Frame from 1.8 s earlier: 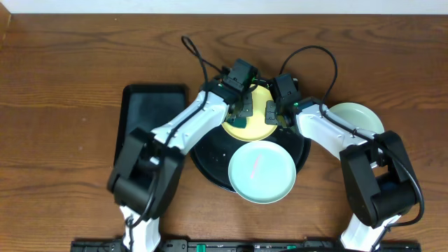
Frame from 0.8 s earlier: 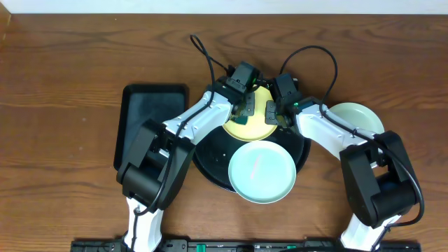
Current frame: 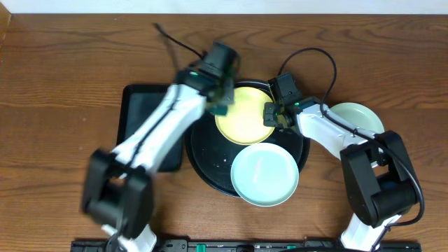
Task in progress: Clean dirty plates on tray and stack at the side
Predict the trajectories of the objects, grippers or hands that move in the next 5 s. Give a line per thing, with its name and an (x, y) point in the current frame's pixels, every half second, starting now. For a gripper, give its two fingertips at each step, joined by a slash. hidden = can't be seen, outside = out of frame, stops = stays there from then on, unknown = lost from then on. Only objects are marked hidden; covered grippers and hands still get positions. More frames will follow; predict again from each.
yellow plate: (244, 115) (242, 116) (244, 111) (251, 100) (266, 86) (253, 103) (285, 110) (340, 117) (358, 133) (352, 132) (352, 132)
green and yellow sponge: (218, 106) (165, 107) (160, 108) stops
robot's left gripper: (218, 93)/(220, 93) (162, 94)/(164, 93) (158, 94)/(160, 94) stops
robot's right gripper: (273, 115)/(276, 116) (272, 119)/(272, 119) (275, 106)/(275, 106) (280, 95)/(280, 95) (288, 85)/(288, 85) (277, 99)/(277, 99) (317, 100)/(317, 100) (383, 133)/(383, 133) (392, 147)/(397, 152) (342, 139)/(354, 146) (299, 166)/(312, 168)

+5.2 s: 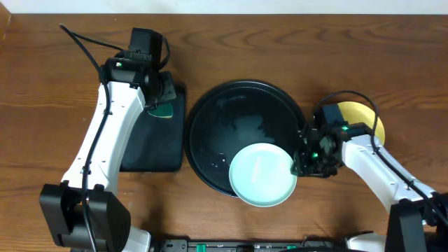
light blue plate: (263, 175) (263, 177) (261, 171) (260, 150) (259, 136) (256, 137) (256, 137) (255, 137) stops
green and yellow sponge: (160, 108) (160, 108) (160, 108) (161, 107) (168, 108) (185, 113) (205, 120) (220, 128) (236, 135) (246, 140) (244, 140)
robot's left gripper: (158, 94)/(160, 94) (158, 94)/(160, 94) (158, 94)/(160, 94) (158, 93)/(160, 93) (163, 93)/(164, 93) (189, 98)/(191, 98) (207, 108)/(209, 108) (219, 106)/(221, 106) (247, 124)/(248, 125) (256, 135)/(258, 135) (236, 122)/(238, 122)
robot's right gripper: (293, 172)/(304, 172) (291, 173)/(299, 174) (292, 178)/(292, 178) (292, 137)/(292, 137) (283, 134)/(288, 133) (278, 128)/(292, 129) (282, 130)/(289, 131) (284, 132)/(284, 132) stops

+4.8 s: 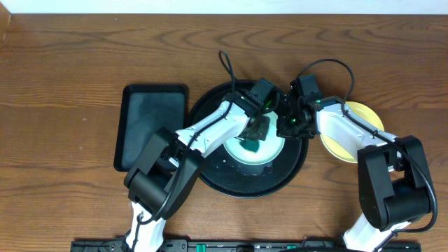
green and yellow sponge: (251, 142) (233, 138) (255, 143) (236, 130) (237, 146) (235, 144) (234, 143) (247, 147) (230, 129) (209, 119) (199, 113)
robot's left gripper: (253, 132)/(255, 133) (232, 130)/(234, 130) (261, 135)/(263, 135) (233, 118)/(235, 118) (244, 139)/(245, 140) (254, 129)/(255, 130) (232, 123)/(234, 123) (254, 139)/(256, 140) (230, 119)/(231, 120) (211, 106)/(213, 106) (200, 100)/(202, 100)
robot's right gripper: (282, 132)/(282, 132) (281, 131)/(281, 131) (281, 131)/(281, 131) (281, 132)/(281, 132) (281, 131)/(281, 131) (281, 132)/(281, 132) (281, 132)/(281, 132) (281, 132)/(281, 132) (281, 132)/(281, 132) (280, 132)/(280, 132) (289, 125)/(289, 125)

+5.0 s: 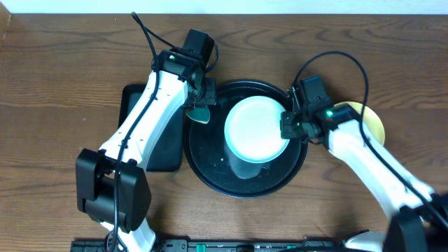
light blue plate: (258, 130) (268, 118) (277, 107) (282, 106) (283, 112) (304, 119) (366, 118) (364, 129) (352, 132) stops
green and yellow sponge: (199, 113) (199, 113) (199, 113) (199, 113) (199, 113) (199, 113) (199, 113) (194, 113) (172, 114) (150, 122) (153, 124)
robot's left gripper: (200, 100)/(202, 100) (200, 100)/(202, 100) (200, 100)/(202, 100) (200, 100)/(202, 100) (200, 100)/(202, 100) (200, 100)/(202, 100) (200, 100)/(202, 100) (200, 100)/(202, 100) (171, 102)/(173, 102) (149, 112)/(151, 111) (145, 122)/(160, 119)
robot's right gripper: (289, 125)/(289, 125) (299, 118)/(299, 118) (303, 112)/(303, 112) (310, 109)/(310, 109) (308, 116)/(308, 116) (340, 116)/(340, 116) (406, 135)/(406, 135) (395, 142)/(395, 142) (367, 138)/(385, 149) (344, 120)/(368, 129) (340, 121)/(364, 130)

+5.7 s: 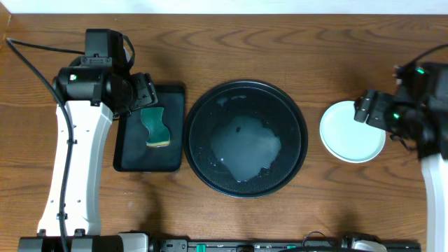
robot's left gripper: (125, 101)/(152, 93) (125, 102)/(153, 94) (125, 102)/(153, 94) (125, 102)/(153, 93) (125, 102)/(153, 93) (125, 102)/(153, 93) (112, 104)/(143, 97) (76, 104)/(113, 97) (112, 137)/(143, 135) (121, 143)/(150, 143) (121, 143)/(150, 143)
robot's right gripper: (359, 101)/(393, 113) (375, 126)/(418, 139) (366, 120)/(412, 125) (327, 139)/(367, 133) (324, 145)/(361, 142) stops

